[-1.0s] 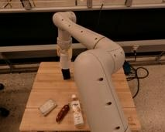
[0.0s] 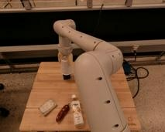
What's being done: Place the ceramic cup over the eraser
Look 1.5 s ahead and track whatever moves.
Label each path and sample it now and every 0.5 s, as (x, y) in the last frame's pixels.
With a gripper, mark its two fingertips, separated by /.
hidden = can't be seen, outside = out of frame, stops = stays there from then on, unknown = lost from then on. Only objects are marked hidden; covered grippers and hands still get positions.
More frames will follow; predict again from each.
white ceramic cup: (66, 67) (66, 72) (66, 76) (66, 76)
robot's right gripper: (66, 66)/(65, 65) (67, 72)/(65, 71) (70, 76)/(60, 72) (72, 77)/(58, 71)

